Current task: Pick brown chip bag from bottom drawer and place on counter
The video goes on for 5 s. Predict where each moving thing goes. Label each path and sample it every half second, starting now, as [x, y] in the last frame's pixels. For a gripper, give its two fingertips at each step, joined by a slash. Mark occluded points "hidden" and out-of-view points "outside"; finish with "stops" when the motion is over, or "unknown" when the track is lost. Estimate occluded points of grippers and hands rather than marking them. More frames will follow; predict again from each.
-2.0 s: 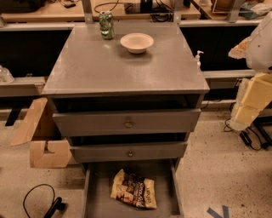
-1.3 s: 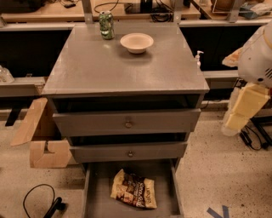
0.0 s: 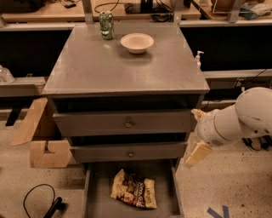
robot gripper with yellow fingers: [187, 165]/[192, 111] [176, 176]/[184, 124] [164, 196]/[171, 147] [155, 200]/[163, 154] [151, 199]/[159, 155] [144, 206]/[152, 163] [137, 212]/[145, 172] [133, 212]/[140, 175] [131, 209]/[139, 175] [129, 206]/[136, 179] [127, 204]/[134, 182]

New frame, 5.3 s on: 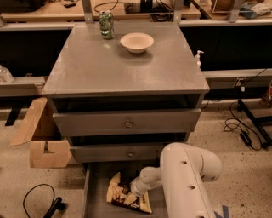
brown chip bag: [129, 195] [129, 195] [129, 195] [129, 195] [125, 186] [118, 181] [116, 179] [116, 179] [116, 177] [115, 178] [113, 169]
robot gripper with yellow fingers: [126, 203]/[132, 184] [126, 203]/[132, 185] [126, 203]/[132, 185] [126, 203]/[132, 186] [122, 193]/[128, 177] [115, 187]/[121, 172] [113, 186]/[119, 170] [112, 186]/[118, 170] [111, 184]/[117, 168] [110, 188]/[118, 170] [109, 179]/[118, 162]

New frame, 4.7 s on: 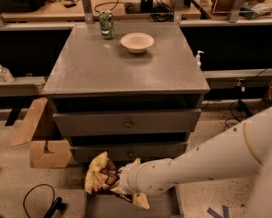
brown chip bag: [114, 179] [113, 164] [119, 158] [111, 149] [97, 123] [81, 73] [76, 32] [84, 21] [100, 19] [109, 31] [117, 43]
robot gripper with yellow fingers: [110, 189]/[118, 170] [108, 174]/[118, 157] [114, 169]/[125, 153] [107, 160]/[117, 143] [92, 135]/[103, 116] [76, 85]/[87, 63] [68, 42]/[78, 20] [75, 26]/[84, 6] [91, 20]/[99, 2] [87, 26]/[102, 3] [84, 32]/[105, 3]

